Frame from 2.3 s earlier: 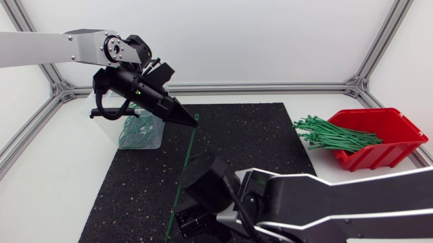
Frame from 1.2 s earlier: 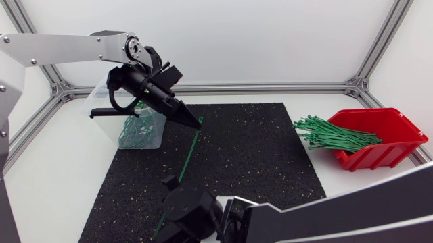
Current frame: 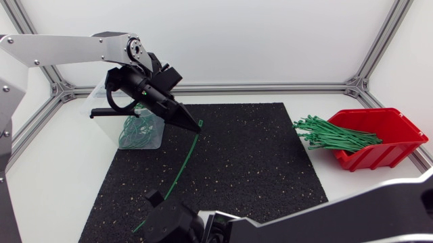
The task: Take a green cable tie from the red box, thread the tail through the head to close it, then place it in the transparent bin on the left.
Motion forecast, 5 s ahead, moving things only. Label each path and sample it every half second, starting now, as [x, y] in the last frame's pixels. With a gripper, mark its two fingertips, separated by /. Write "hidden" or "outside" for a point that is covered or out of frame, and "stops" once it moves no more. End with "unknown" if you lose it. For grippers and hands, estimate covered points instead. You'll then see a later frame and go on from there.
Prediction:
green cable tie: [174, 181] [176, 181] [179, 178] [187, 166] [192, 156] [195, 148] [204, 140] [205, 147] [208, 151] [213, 154] [219, 153]
robot's left gripper: [200, 133]/[200, 133] [202, 134]/[202, 134] [203, 135]/[203, 135] [200, 125]/[200, 125] [192, 120]/[192, 120] [188, 115]/[188, 115] [192, 110]/[192, 110] [194, 115]/[194, 115] [199, 127]/[199, 127] [194, 134]/[194, 134] [198, 133]/[198, 133]
robot's right gripper: [152, 215]/[151, 213] [146, 218]/[144, 216] [145, 217]/[145, 217] [158, 185]/[158, 185] [184, 191]/[184, 191] [188, 190]/[188, 190] [203, 171]/[203, 171] [200, 159]/[200, 159] [200, 156]/[200, 156] [207, 147]/[207, 147] [216, 157]/[216, 157]

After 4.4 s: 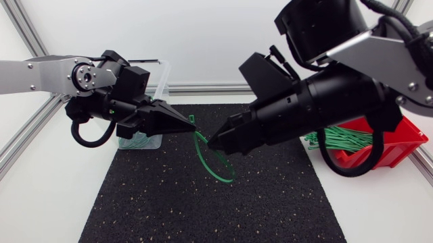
green cable tie: [212, 155] [218, 153] [224, 151] [219, 155] [218, 159] [214, 157] [215, 148] [221, 136] [224, 130] [223, 126] [219, 120]
robot's left gripper: [195, 131]/[195, 131] [193, 133]/[193, 133] [209, 127]/[209, 127] [206, 132]/[206, 132] [208, 140]/[208, 140] [208, 140]/[208, 140] [211, 134]/[211, 134] [214, 124]/[214, 124] [214, 112]/[214, 112] [216, 108]/[216, 108] [212, 102]/[212, 102]
robot's right gripper: [206, 148]/[206, 148] [215, 157]/[215, 157] [219, 146]/[219, 146] [214, 148]/[214, 148] [209, 143]/[209, 143] [203, 142]/[203, 142] [202, 132]/[202, 132] [206, 106]/[206, 106] [207, 103]/[207, 103] [204, 95]/[204, 95] [201, 92]/[201, 92]

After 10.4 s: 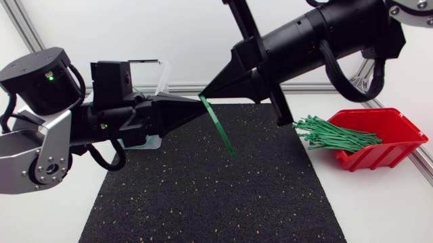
green cable tie: [218, 126] [216, 128] [218, 129] [219, 130] [220, 132] [221, 133] [222, 135] [225, 139] [221, 146] [205, 155] [208, 149]
robot's left gripper: [212, 107]/[212, 107] [212, 109]/[212, 109] [211, 108]/[211, 108] [214, 112]/[214, 112] [216, 112]/[216, 112] [217, 112]/[217, 112] [218, 113]/[218, 113] [221, 116]/[221, 116] [218, 123]/[218, 123] [207, 133]/[207, 133] [211, 127]/[211, 127]
robot's right gripper: [197, 97]/[197, 97] [188, 91]/[196, 105] [188, 83]/[201, 104] [204, 75]/[215, 97] [195, 92]/[207, 110] [197, 94]/[204, 105] [201, 96]/[203, 100] [204, 96]/[204, 96] [204, 95]/[205, 96] [201, 94]/[207, 103] [195, 103]/[202, 113]

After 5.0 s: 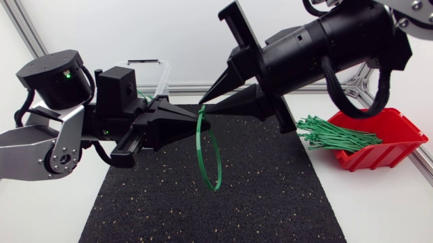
green cable tie: [208, 149] [211, 150] [216, 151] [219, 155] [217, 190] [212, 170] [212, 168] [214, 167] [215, 170] [211, 171] [212, 170]
robot's left gripper: [211, 127]/[211, 127] [212, 127]/[212, 127] [215, 130]/[215, 130] [217, 137]/[217, 137] [224, 160]/[224, 160] [215, 149]/[215, 149] [214, 148]/[214, 149] [216, 149]/[216, 149] [218, 151]/[218, 152] [217, 150]/[217, 151] [218, 159]/[218, 159]
robot's right gripper: [195, 103]/[202, 113] [198, 106]/[200, 110] [201, 111]/[201, 111] [201, 113]/[201, 113] [202, 113]/[202, 113] [202, 107]/[208, 113] [205, 121]/[214, 130] [197, 123]/[207, 132] [199, 127]/[206, 133] [205, 129]/[207, 130] [212, 126]/[212, 126]

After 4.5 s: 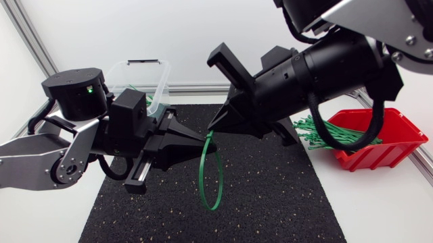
green cable tie: [211, 171] [212, 170] [214, 161] [204, 142] [164, 98] [147, 106] [140, 110] stops
robot's left gripper: [217, 150]/[217, 151] [218, 159]/[218, 159] [217, 144]/[217, 145] [212, 145]/[212, 146] [151, 73]/[151, 73] [115, 48]/[123, 53] [94, 36]/[122, 52] [67, 38]/[101, 55] [45, 56]/[83, 73] [31, 82]/[74, 95] [22, 104]/[68, 113]
robot's right gripper: [205, 129]/[207, 130] [212, 126]/[212, 126] [199, 127]/[210, 135] [227, 90]/[244, 100] [252, 85]/[270, 89] [268, 79]/[287, 82] [291, 70]/[311, 73] [337, 61]/[359, 62] [386, 66]/[411, 67] [409, 77]/outside [383, 114]/[406, 115]

